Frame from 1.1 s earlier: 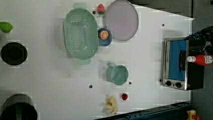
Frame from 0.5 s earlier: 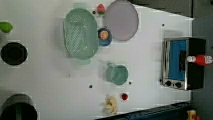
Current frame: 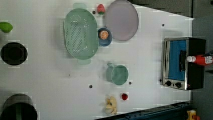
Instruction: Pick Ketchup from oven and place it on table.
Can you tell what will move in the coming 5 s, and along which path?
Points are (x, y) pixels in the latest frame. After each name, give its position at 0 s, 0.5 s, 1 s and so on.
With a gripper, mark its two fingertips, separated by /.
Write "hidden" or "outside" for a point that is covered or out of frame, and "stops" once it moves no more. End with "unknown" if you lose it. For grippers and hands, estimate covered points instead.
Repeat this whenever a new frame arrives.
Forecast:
red ketchup bottle: (202, 60) (202, 60) (202, 60) (201, 60) (203, 58) (211, 49) (195, 40) (160, 54) (146, 61) (140, 66) (139, 63)
black robot gripper: (203, 55)/(205, 71) outside (207, 55)/(208, 69) (208, 55)/(209, 64) (205, 55)/(207, 64) outside outside (161, 44)/(168, 54) (147, 52)/(153, 62) (143, 56)/(149, 66) (154, 45)/(161, 57)

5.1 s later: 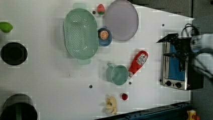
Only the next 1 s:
black robot gripper: (156, 42)/(163, 55) (180, 34)/(186, 50) (202, 27)/(208, 45)

